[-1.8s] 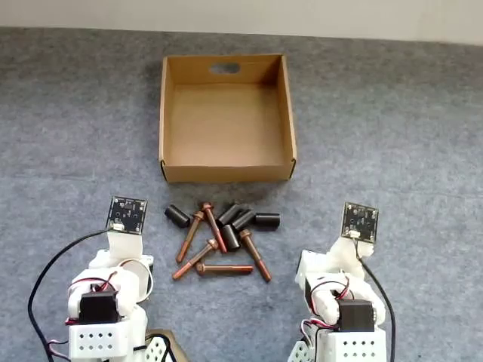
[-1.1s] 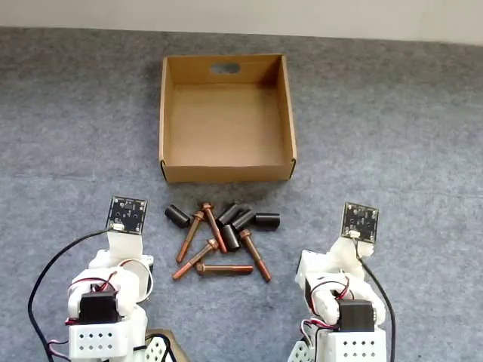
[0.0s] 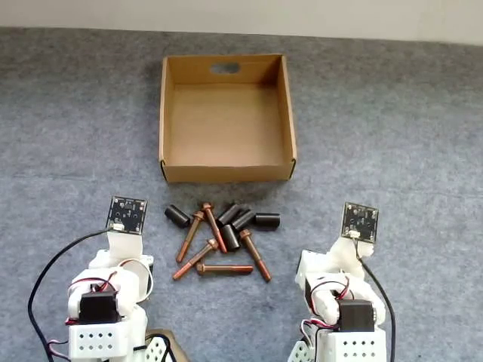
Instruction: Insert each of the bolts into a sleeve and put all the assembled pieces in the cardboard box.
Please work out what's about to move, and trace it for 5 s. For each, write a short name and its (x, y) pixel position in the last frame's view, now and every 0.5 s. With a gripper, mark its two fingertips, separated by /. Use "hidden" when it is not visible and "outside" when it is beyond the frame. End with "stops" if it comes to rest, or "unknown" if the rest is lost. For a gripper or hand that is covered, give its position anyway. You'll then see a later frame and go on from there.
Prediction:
right gripper: (320, 261)/(326, 262) (320, 261)/(326, 262) (320, 261)/(326, 262) (320, 261)/(326, 262) (320, 261)/(326, 262) (321, 257)/(327, 259) (324, 233)/(331, 233) (316, 202)/(323, 199) (261, 235)/(269, 219) (256, 235)/(266, 214) (259, 231)/(266, 213)

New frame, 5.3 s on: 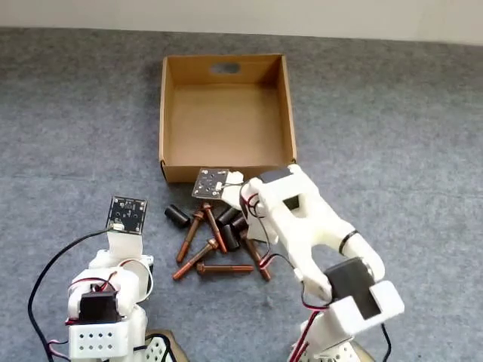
black sleeve: hidden hidden hidden hidden (312, 213) (305, 219) (300, 227) stops
left gripper: (130, 258)/(136, 259) (130, 258)/(136, 259) (130, 258)/(136, 259) (130, 258)/(136, 259) (130, 258)/(136, 259) (130, 258)/(136, 259) (112, 227)/(119, 228) (114, 203)/(123, 205) (153, 219)/(168, 225) (168, 226)/(189, 236) (170, 224)/(193, 235)
right gripper: (263, 228)/(267, 213) (267, 218)/(275, 204) (306, 240)/(321, 235) (310, 250)/(324, 241) (306, 225)/(321, 221) (297, 221)/(314, 218) (292, 228)/(309, 225) stops

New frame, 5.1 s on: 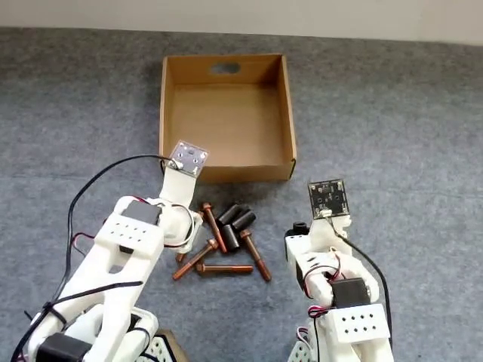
black sleeve: (300, 230) (300, 230) (300, 230) (300, 230) (300, 230) (300, 230) (300, 230) (300, 230) (297, 197) (279, 173) (268, 170)
copper bolt: (189, 236) (188, 235) (181, 231) hidden hidden (125, 249) (125, 245) (125, 208) (145, 160) (197, 126) (229, 117)
left gripper: (171, 224)/(193, 235) (175, 222)/(195, 231) (179, 222)/(189, 227) (165, 217)/(175, 222) (143, 223)/(153, 227) (125, 233)/(134, 237) (124, 228)/(134, 232) (123, 191)/(133, 193) (140, 146)/(151, 148) (190, 115)/(203, 117) (223, 107)/(237, 109)
right gripper: (291, 232)/(308, 229) (291, 232)/(308, 229) (291, 232)/(308, 229) (291, 232)/(308, 229) (291, 232)/(308, 229) (291, 232)/(308, 229) (291, 232)/(308, 229) (291, 232)/(308, 229) (288, 197)/(307, 194) (268, 171)/(288, 167) (258, 169)/(278, 164)

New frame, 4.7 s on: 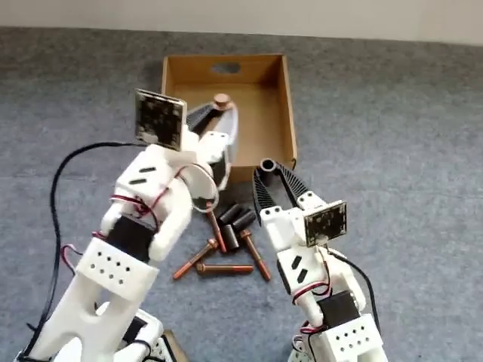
black sleeve: (267, 170) (269, 170) (271, 169) (273, 168) (273, 168) (273, 168) (272, 168) (272, 168) (271, 171) (284, 179) (275, 159)
copper bolt: (222, 116) (234, 118) (247, 121) (259, 123) (264, 129) (270, 142) (272, 152) (272, 160) (270, 172) (282, 180) (274, 162)
left gripper: (215, 106)/(229, 108) (228, 108)/(242, 109) (241, 110)/(255, 111) (254, 112)/(269, 112) (259, 119)/(275, 119) (265, 131)/(281, 134) (262, 143)/(280, 148) (256, 153)/(275, 161) (169, 170)/(188, 173) (136, 201)/(157, 204) (137, 207)/(158, 210)
right gripper: (257, 170)/(277, 164) (259, 169)/(279, 163) (261, 168)/(280, 161) (263, 167)/(282, 160) (263, 167)/(282, 160) (262, 167)/(282, 160) (262, 166)/(282, 160) (262, 165)/(282, 160) (260, 170)/(282, 165) (273, 178)/(295, 173) (266, 158)/(286, 155)

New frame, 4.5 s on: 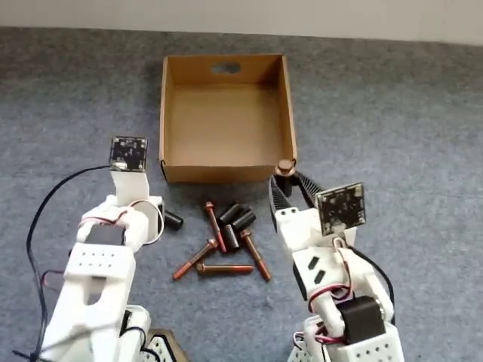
black sleeve: (284, 179) (275, 159) (267, 139) (258, 118) (264, 127) (264, 134) (263, 137) (270, 139) (277, 141) (278, 143) (277, 146)
copper bolt: (282, 180) (274, 162) (267, 144) (259, 126) (265, 134) (264, 139) (263, 141) (270, 143) (277, 145) (278, 147) (276, 149)
left gripper: (136, 201)/(157, 204) (137, 207)/(158, 210) (138, 213)/(159, 216) (139, 219)/(160, 222) stops
right gripper: (273, 178)/(295, 173) (266, 158)/(286, 155) (258, 139)/(276, 136) (251, 119)/(266, 117) (257, 127)/(272, 126) (257, 134)/(272, 133) (254, 137)/(275, 135) (271, 127)/(293, 127) (288, 117)/(310, 119) (290, 128)/(313, 130) (285, 132)/(307, 138)

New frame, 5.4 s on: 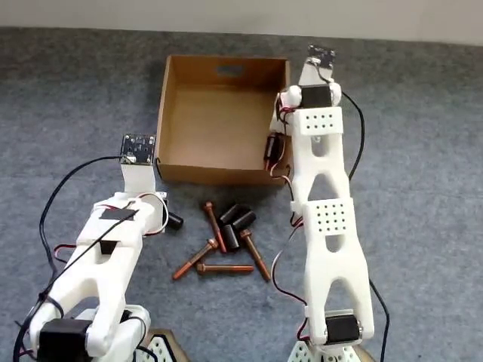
black sleeve: (272, 148) (258, 145) (247, 144) (244, 143) (246, 143) (251, 144) (255, 144) (260, 144) stops
copper bolt: (272, 150) (258, 149) (247, 148) (244, 148) (246, 148) (251, 148) (255, 148) (259, 148) stops
cardboard box: (224, 121) (216, 120) stops
right gripper: (279, 134)/(301, 140) (267, 133)/(289, 138) (263, 122)/(286, 127) (249, 126)/(272, 126) (236, 140)/(258, 136) (244, 140)/(266, 138) (251, 121)/(274, 118) (257, 101)/(282, 98) (271, 133)/(297, 127) (276, 194)/(302, 185) (239, 232)/(259, 222)

